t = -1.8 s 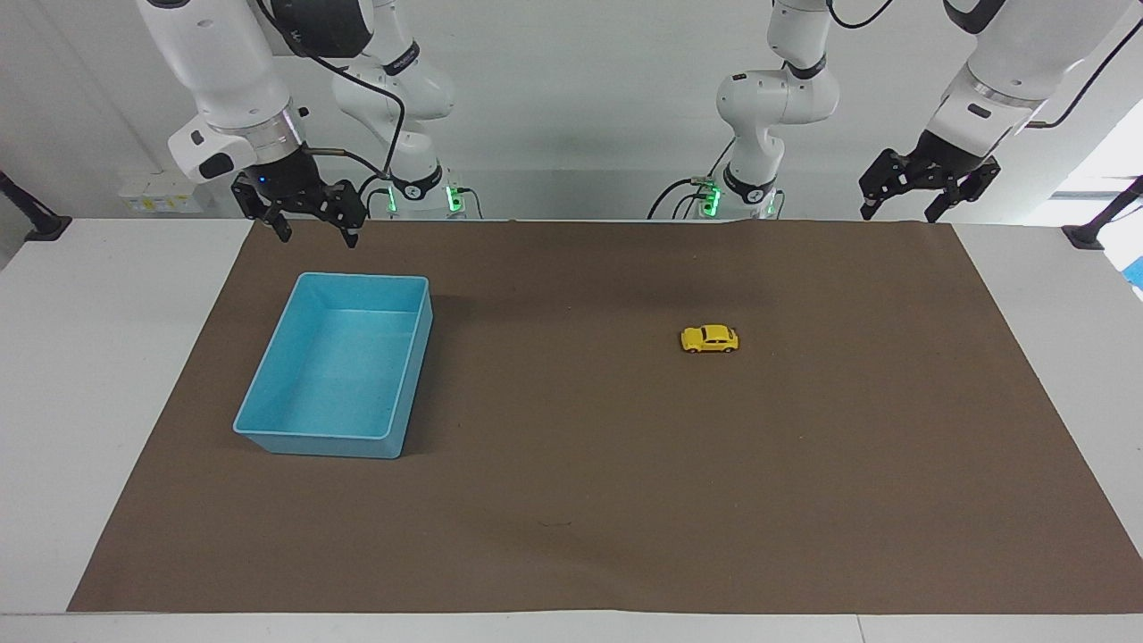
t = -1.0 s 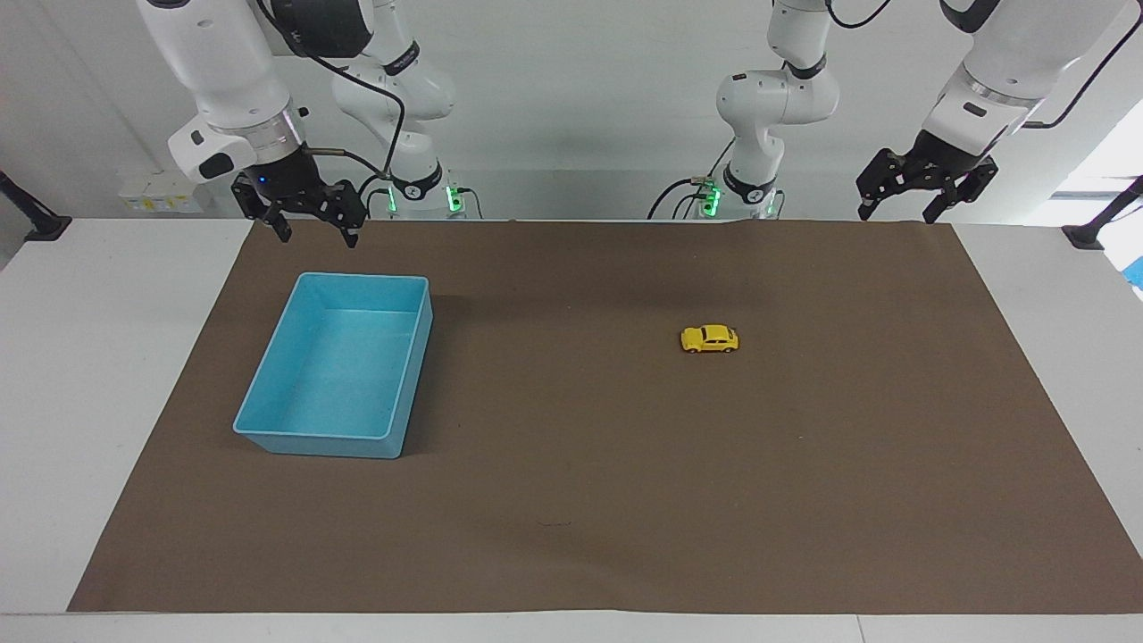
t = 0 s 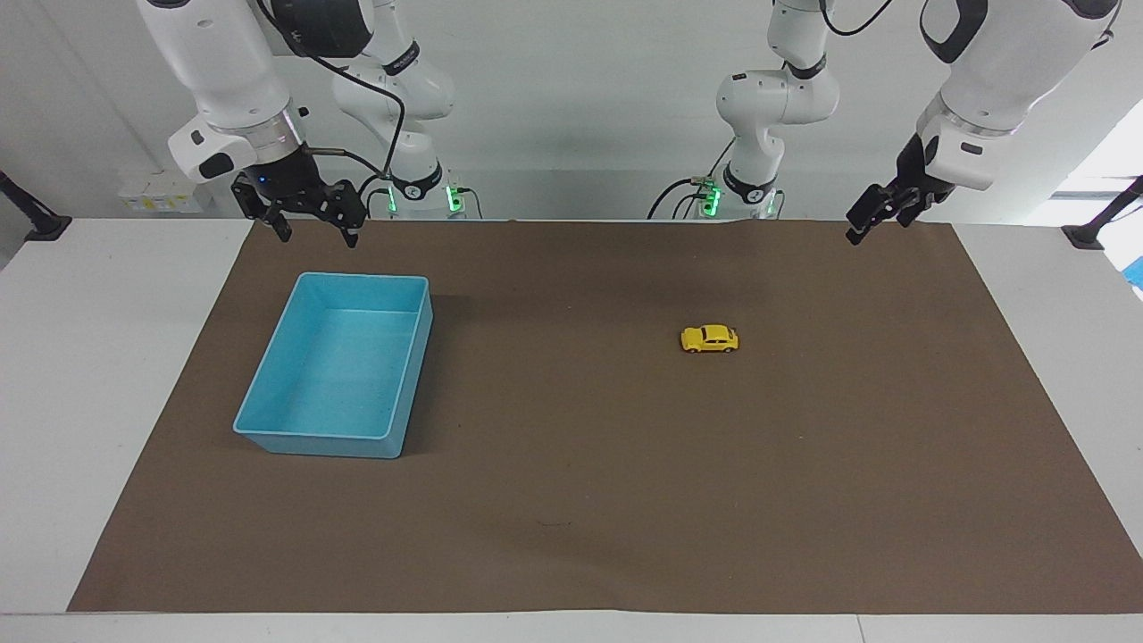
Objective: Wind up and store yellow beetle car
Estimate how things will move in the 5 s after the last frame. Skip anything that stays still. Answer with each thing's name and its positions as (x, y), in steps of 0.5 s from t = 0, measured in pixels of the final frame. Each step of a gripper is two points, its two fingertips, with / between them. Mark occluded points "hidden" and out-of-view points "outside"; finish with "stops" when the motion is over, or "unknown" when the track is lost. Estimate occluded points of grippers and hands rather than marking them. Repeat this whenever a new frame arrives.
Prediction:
yellow beetle toy car: (709, 339) (709, 339) (709, 339) (709, 339) (709, 339) (708, 341) (708, 343) (733, 345) (753, 347) (728, 347) (618, 347)
robot's left gripper: (859, 237)/(907, 221) (833, 272)/(860, 240) (811, 304)/(815, 263) (756, 338)/(749, 297) (724, 357)/(716, 318) (722, 357)/(715, 323) (715, 349)/(713, 333) (738, 350)/(735, 334) (765, 352)/(761, 336) (768, 356)/(761, 331) (788, 357)/(776, 316)

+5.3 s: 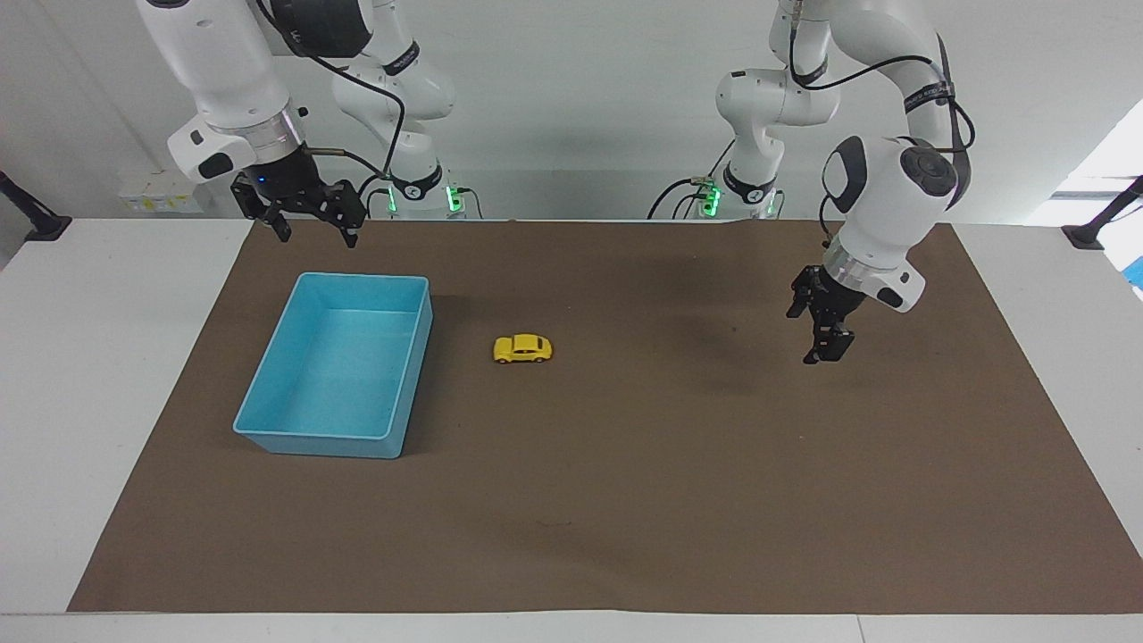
yellow beetle toy car: (521, 348) (459, 352) (459, 352) (459, 352) (459, 352) (459, 352) (459, 352) (459, 352) (457, 349) (460, 343) (452, 332)
robot's left gripper: (808, 361)/(792, 319) (845, 363)/(821, 322) (870, 359)/(841, 319) (870, 347)/(865, 309) (869, 315)/(897, 290) (853, 278)/(904, 269) (857, 237)/(913, 234) (859, 214)/(919, 213) stops
robot's right gripper: (288, 236)/(350, 242) (275, 237)/(335, 244) (322, 260)/(379, 270) (382, 272)/(428, 294) (401, 288)/(430, 325) (431, 306)/(436, 350) (457, 320)/(458, 363) (459, 328)/(461, 367) (458, 338)/(460, 358) (463, 332)/(467, 354) (449, 313)/(460, 333)

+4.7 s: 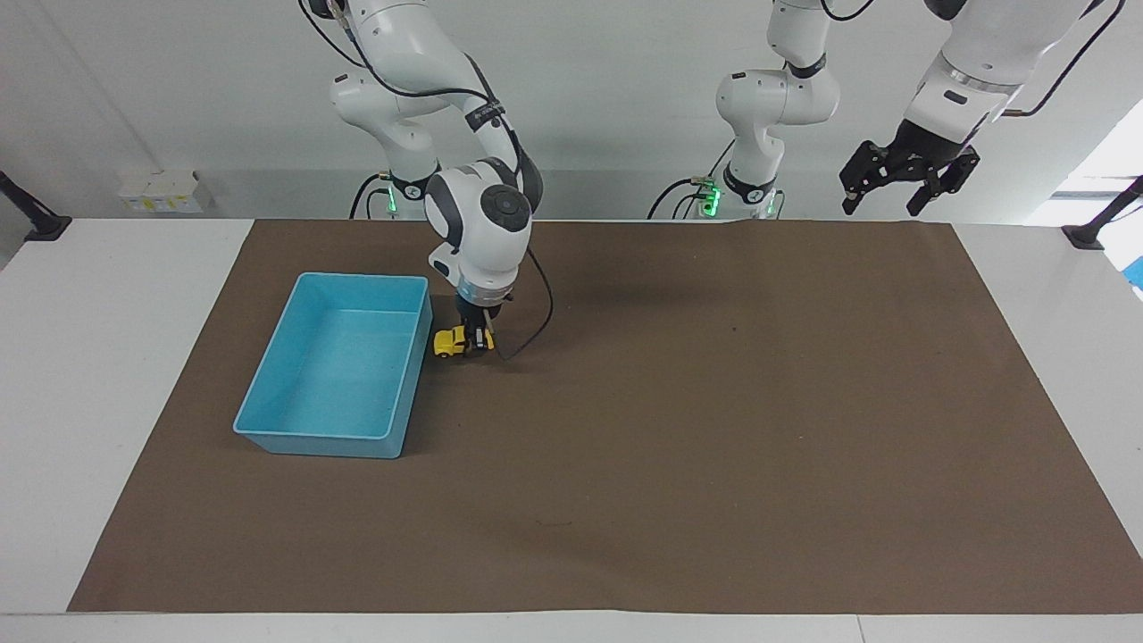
yellow beetle toy car: (463, 341) (443, 324) (411, 309) (329, 310) (317, 318) (331, 343) (353, 364) stops
robot's right gripper: (464, 327)/(469, 348) (440, 307)/(455, 327) (383, 291)/(407, 304) (315, 297)/(344, 300) (308, 315)/(338, 314) (324, 341)/(351, 340) (338, 357)/(370, 359) (312, 337)/(362, 341) (265, 281)/(323, 289) (238, 231)/(300, 240) (241, 202)/(304, 209)

